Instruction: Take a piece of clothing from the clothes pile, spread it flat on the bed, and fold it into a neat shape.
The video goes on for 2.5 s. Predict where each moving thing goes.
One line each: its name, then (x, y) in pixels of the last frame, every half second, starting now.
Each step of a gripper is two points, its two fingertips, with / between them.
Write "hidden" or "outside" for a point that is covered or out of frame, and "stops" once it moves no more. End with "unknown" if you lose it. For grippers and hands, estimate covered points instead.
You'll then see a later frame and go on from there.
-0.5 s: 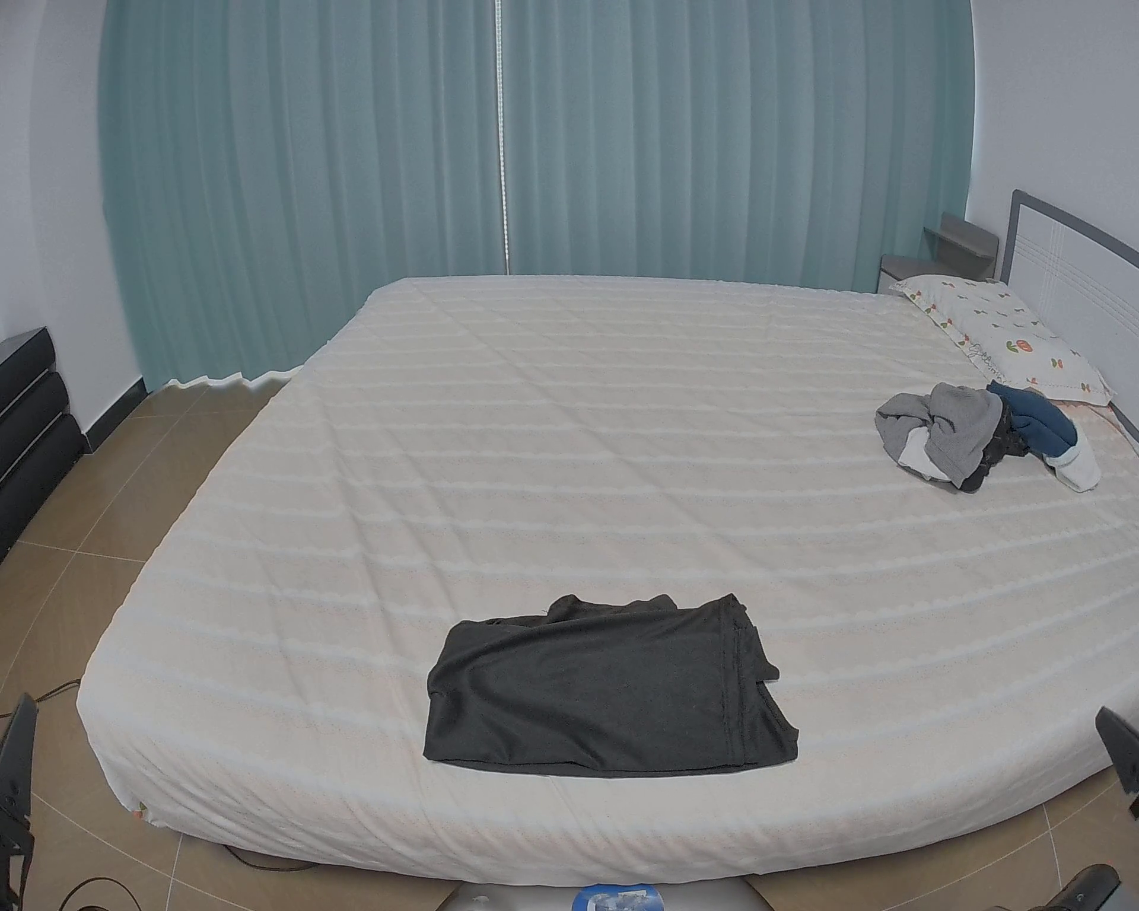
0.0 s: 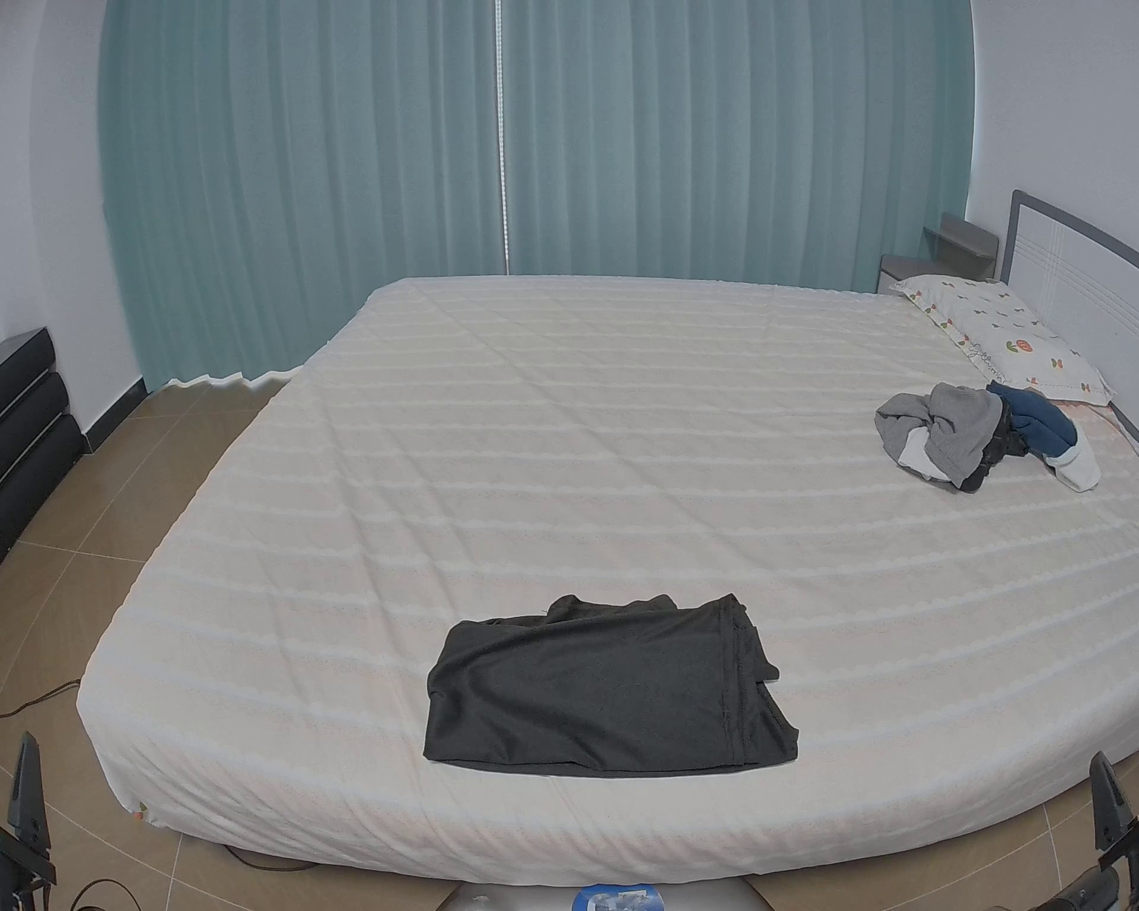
robot's left gripper: outside/(32, 735) (13, 741)/(76, 755) (54, 757)/(133, 800) stops
robot's right gripper: (1105, 742)/outside (1083, 753)/(1135, 716) (1079, 756)/outside (1080, 756)/outside (1061, 779)/(1125, 717) (1066, 770)/(1129, 722)

